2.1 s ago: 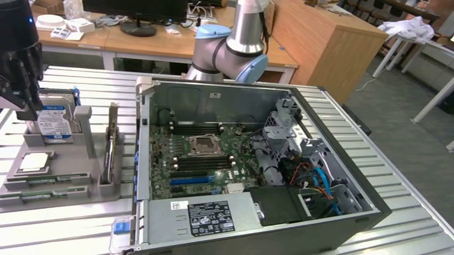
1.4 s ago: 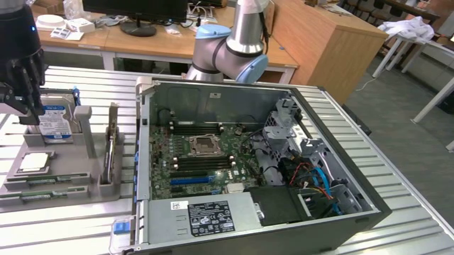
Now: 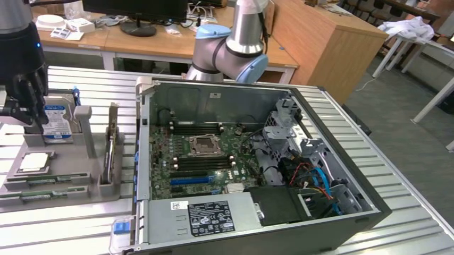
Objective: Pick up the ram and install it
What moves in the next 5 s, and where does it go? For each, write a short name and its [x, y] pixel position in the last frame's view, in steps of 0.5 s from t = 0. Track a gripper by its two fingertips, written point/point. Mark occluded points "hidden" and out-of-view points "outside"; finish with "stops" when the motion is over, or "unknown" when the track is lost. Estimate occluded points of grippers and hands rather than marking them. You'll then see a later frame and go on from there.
gripper: [41, 124]/[37, 132] [42, 126]/[37, 135] [43, 129]/[39, 137] [44, 132]/[40, 140] [45, 134]/[41, 142] [45, 136]/[41, 145] [46, 139]/[42, 147] [47, 142]/[44, 150] [48, 145]/[45, 153] [50, 148]/[46, 156] [51, 151]/[47, 159]

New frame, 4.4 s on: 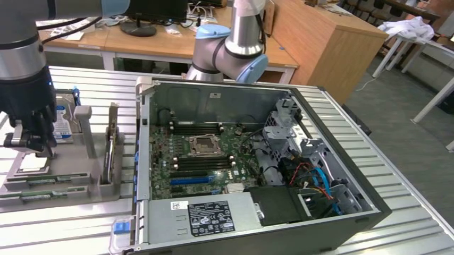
gripper: [49, 147]/[46, 156] [50, 150]/[47, 159] [51, 153]/[48, 161] [52, 155]/[48, 163] [53, 158]/[50, 167] [53, 159]/[50, 168] [52, 161]/[49, 170] [52, 162]/[48, 171] [52, 163]/[48, 172] [51, 165]/[47, 174] [50, 167]/[47, 176]

